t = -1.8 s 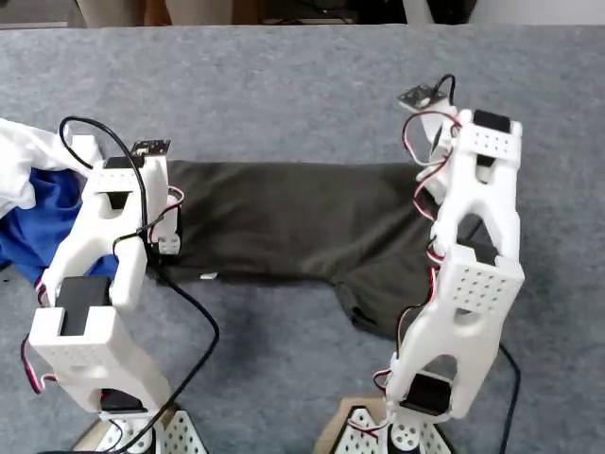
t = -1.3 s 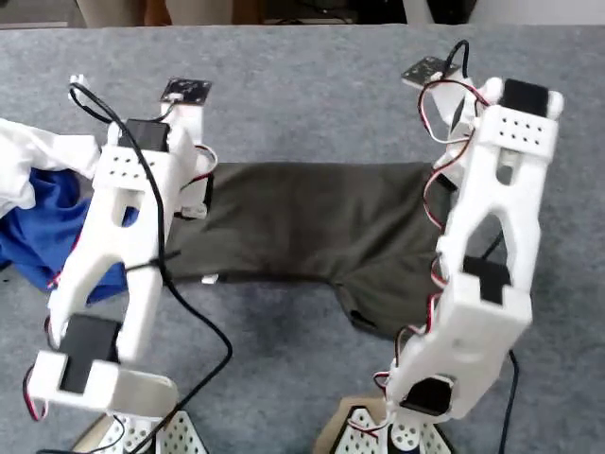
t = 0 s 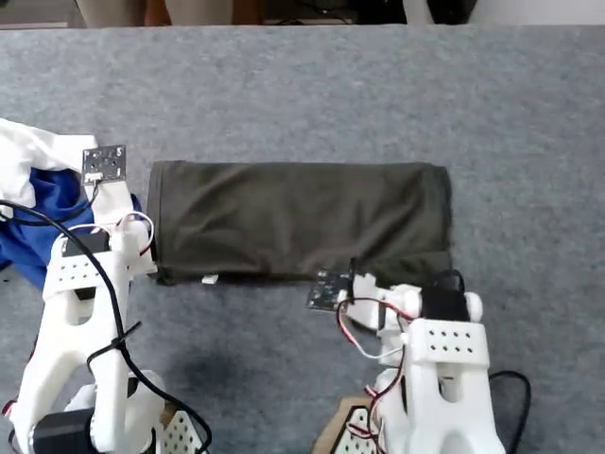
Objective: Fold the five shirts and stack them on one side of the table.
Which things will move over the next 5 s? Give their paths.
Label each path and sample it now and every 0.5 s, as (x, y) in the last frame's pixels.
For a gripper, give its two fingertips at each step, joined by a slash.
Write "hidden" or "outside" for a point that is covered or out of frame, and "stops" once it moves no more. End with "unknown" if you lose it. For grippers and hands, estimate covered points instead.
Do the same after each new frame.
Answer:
dark olive shirt: (312, 231) (312, 231) (312, 231) (312, 231) (311, 230) (305, 225) (297, 218) stops
left gripper: (142, 270)/(130, 270) (145, 273)/(133, 273) (147, 275)/(136, 275) (149, 276)/(138, 276) (149, 276)/(138, 276) (149, 276)/(138, 276) (149, 276)/(138, 276) (149, 276)/(138, 276) (149, 278)/(138, 278) (154, 269)/(135, 271) (176, 220)/(155, 222)
right gripper: (402, 326)/(404, 316) (399, 325)/(402, 313) (397, 324)/(400, 309) (395, 322)/(398, 307) (399, 305)/(401, 296) (402, 258)/(404, 250) (391, 209)/(392, 201) (371, 189)/(372, 180) (385, 215)/(394, 180) (383, 238)/(402, 204) (397, 227)/(413, 205)

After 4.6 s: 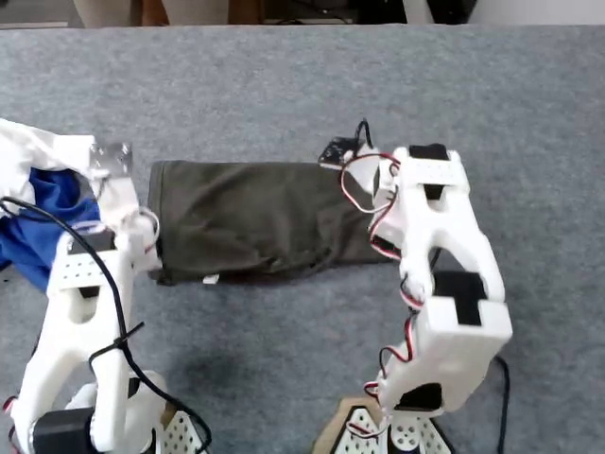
dark olive shirt: (295, 217) (295, 217) (295, 217) (295, 217) (295, 217) (295, 217) (295, 217) (311, 216) (331, 215) (349, 214) (367, 213)
left gripper: (155, 267)/(134, 269) (181, 208)/(161, 210) (180, 193)/(168, 194) (170, 179)/(138, 182) (164, 202)/(129, 202) (170, 212)/(139, 211) (171, 216)/(154, 214) (209, 201)/(195, 200) (255, 183)/(244, 181) (317, 185)/(305, 183) (388, 200)/(376, 199)
right gripper: (382, 242)/(403, 210) (401, 223)/(416, 204) (408, 227)/(427, 210) (432, 206)/(444, 196) (426, 201)/(437, 193) (417, 198)/(428, 191) (416, 198)/(426, 190) (460, 197)/(471, 189) (515, 197)/(526, 188) (548, 198)/(560, 188) (567, 199)/(579, 190)

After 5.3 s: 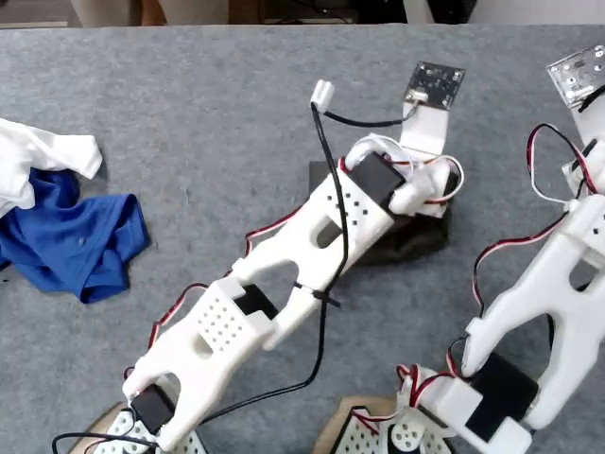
left gripper: (430, 210)/(419, 208) (359, 132)/(326, 140) (233, 149)/(221, 153) (223, 172)/(213, 175) stops
right gripper: (579, 201)/(590, 191) (548, 193)/(560, 184) (416, 170)/(426, 164) (374, 180)/(385, 174) (386, 197)/(395, 191) (393, 204)/(403, 199) (401, 212)/(411, 206) (408, 219)/(419, 214) (369, 202)/(379, 197) (384, 216)/(393, 211) (419, 240)/(428, 236)

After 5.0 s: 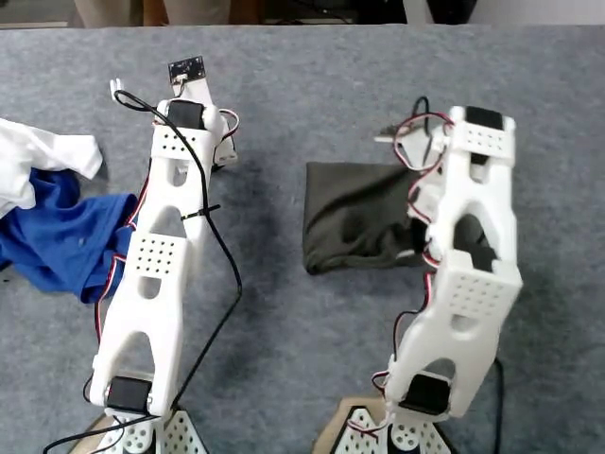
left gripper: (223, 169)/(213, 172) (223, 169)/(213, 172) (223, 169)/(213, 172) (223, 169)/(213, 172) (223, 169)/(213, 172) (223, 169)/(213, 172) (250, 172)/(240, 175) (283, 176)/(274, 178) (313, 177)/(303, 180) (309, 168)/(299, 171) (316, 179)/(305, 180)
right gripper: (419, 240)/(428, 236) (408, 234)/(417, 229) (396, 227)/(406, 222) (398, 231)/(408, 226) (418, 247)/(429, 242) (440, 246)/(450, 241) (442, 229)/(452, 224) (439, 209)/(449, 203) (437, 188)/(447, 183) (441, 179)/(456, 177) (433, 222)/(453, 216)

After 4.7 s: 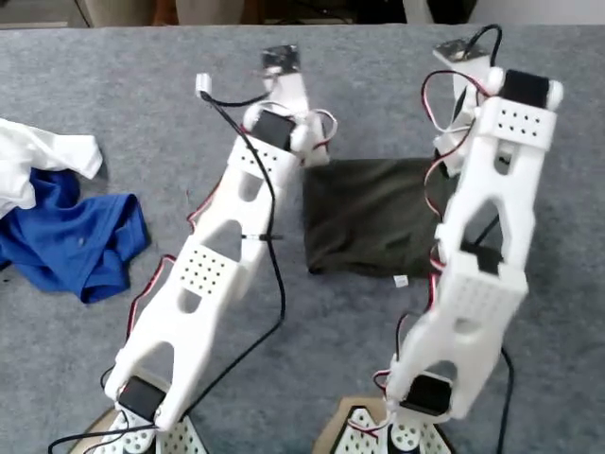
dark olive shirt: (381, 219) (381, 219) (382, 219) (383, 219) (381, 219) (383, 218) (393, 223) (469, 270) (530, 337) (576, 388) (565, 381)
left gripper: (314, 168)/(303, 170) (317, 186)/(306, 187) (317, 185)/(306, 186) (334, 175)/(305, 180) (323, 185)/(307, 187) (319, 188)/(309, 189) (331, 196)/(320, 196) (416, 229)/(406, 227) (466, 300)/(456, 297) (502, 350)/(491, 346) (481, 315)/(464, 311)
right gripper: (441, 178)/(459, 178) (427, 252)/(448, 242) (450, 248)/(469, 238) (456, 243)/(477, 236) (433, 256)/(451, 252) (433, 255)/(444, 251) (447, 252)/(456, 248) (529, 301)/(539, 298) outside outside outside

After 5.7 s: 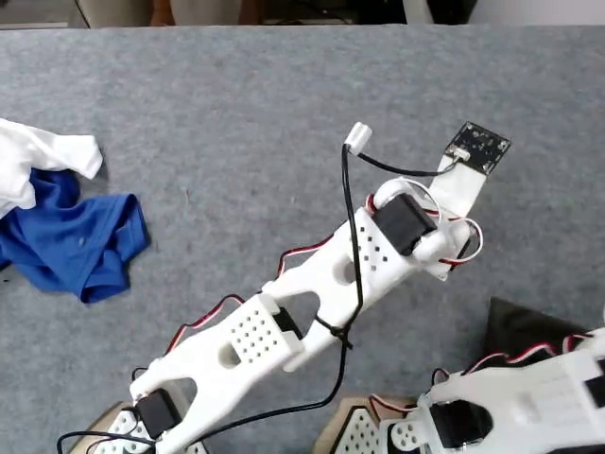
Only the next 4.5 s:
white shirt: (36, 161) (36, 161) (36, 161) (36, 161) (36, 161) (35, 163) (40, 135) (126, 156) (180, 194) (191, 218)
left gripper: (452, 265)/(425, 263) (417, 240)/(393, 235) (383, 215)/(360, 208) (198, 137)/(172, 145) outside outside (19, 118)/(8, 125) (111, 159)/(98, 163) (172, 220)/(159, 219) (187, 260)/(174, 257)
right gripper: outside outside outside outside (458, 212)/(475, 216) (450, 204)/(467, 210) (445, 208)/(462, 213) (435, 239)/(452, 244) (429, 267)/(446, 272) (427, 280)/(444, 286)

